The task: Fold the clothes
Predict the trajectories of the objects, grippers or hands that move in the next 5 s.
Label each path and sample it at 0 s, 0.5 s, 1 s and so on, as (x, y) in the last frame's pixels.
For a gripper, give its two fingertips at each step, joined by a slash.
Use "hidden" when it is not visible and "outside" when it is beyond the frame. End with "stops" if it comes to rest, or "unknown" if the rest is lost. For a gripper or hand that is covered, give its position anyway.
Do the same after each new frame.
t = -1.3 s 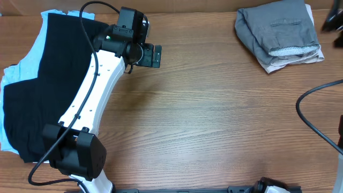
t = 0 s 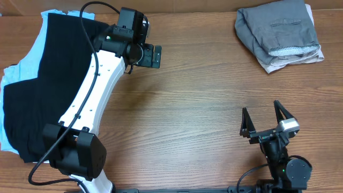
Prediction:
robot's left gripper: (131, 56)/(158, 58) (131, 56)/(158, 58) (131, 56)/(158, 58) (131, 60)/(157, 62) (130, 43)/(157, 46) (96, 88)/(124, 86) (98, 110)/(124, 111) (98, 112)/(126, 115) stops

